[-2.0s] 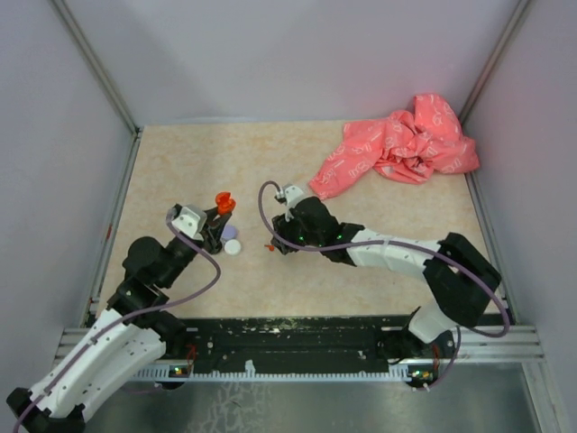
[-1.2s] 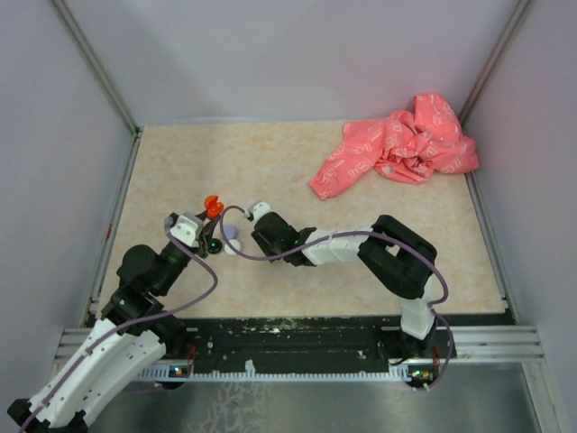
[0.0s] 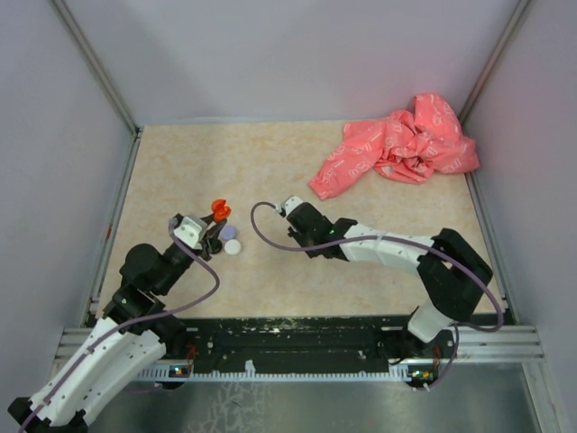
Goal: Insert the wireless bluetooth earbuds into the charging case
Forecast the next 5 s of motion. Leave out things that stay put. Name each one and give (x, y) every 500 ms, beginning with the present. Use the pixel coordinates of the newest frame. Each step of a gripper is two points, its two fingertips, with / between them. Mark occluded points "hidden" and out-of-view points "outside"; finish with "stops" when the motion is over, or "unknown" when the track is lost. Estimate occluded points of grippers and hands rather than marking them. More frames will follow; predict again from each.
orange charging case: (220, 210) (235, 215) (250, 219) (266, 224) (266, 226) (267, 227) (270, 228) (270, 230) (270, 232) hidden (269, 232)
robot's left gripper: (220, 215)/(225, 219) (245, 222)/(249, 227) (262, 228)/(265, 233) (267, 228)/(269, 234) (268, 231)/(270, 237) (268, 232)/(270, 238) (269, 233)/(272, 238) (271, 235)/(272, 241) (271, 239)/(272, 246) (269, 237)/(271, 243) (269, 235)/(271, 241)
robot's right gripper: (308, 246)/(312, 242) (304, 219)/(307, 215) (292, 215)/(295, 210) (274, 224)/(275, 218) (273, 226)/(273, 221) (272, 229)/(273, 224) (270, 238)/(270, 233) (269, 240)/(269, 234) (267, 243)/(267, 235) (267, 238)/(268, 232) (267, 225)/(268, 220)

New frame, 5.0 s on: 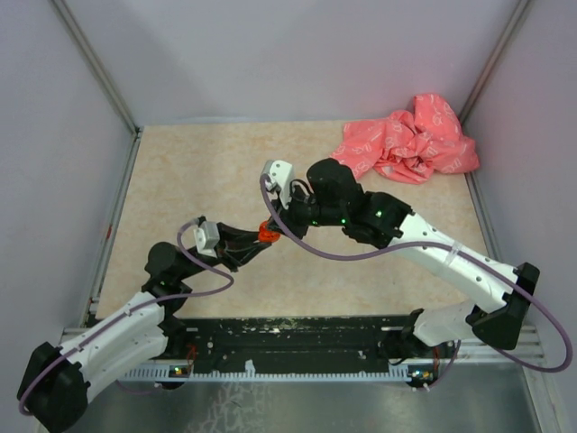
robot's right gripper: (267, 226)/(269, 221) (269, 227)/(271, 223) (268, 234)/(270, 229) (266, 235)/(267, 231) (262, 235)/(265, 229) (260, 234)/(265, 225) (258, 236)/(267, 220) (259, 243)/(269, 227) (260, 245)/(269, 230) (256, 251)/(263, 237) (252, 249)/(260, 236)

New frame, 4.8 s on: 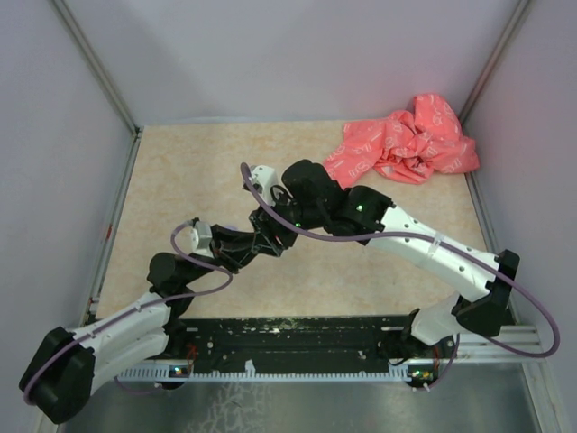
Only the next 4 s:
orange charging case: hidden (271, 243) (273, 249) (272, 249) (274, 233) (270, 232) (255, 234) stops
robot's left gripper: (267, 235)/(269, 240) (270, 241)/(271, 246) (273, 250)/(274, 256) (274, 249)/(275, 255) (273, 235)/(275, 239) (267, 236)/(271, 236) (251, 238)/(258, 236) (240, 235)/(253, 231) (198, 215)/(225, 214)
robot's right gripper: (252, 249)/(260, 236) (261, 238)/(271, 223) (265, 250)/(272, 236) (271, 257)/(275, 242) (285, 247)/(294, 233) (314, 244)/(328, 232) (318, 245)/(332, 234) (321, 241)/(336, 230) (349, 227)/(380, 216)

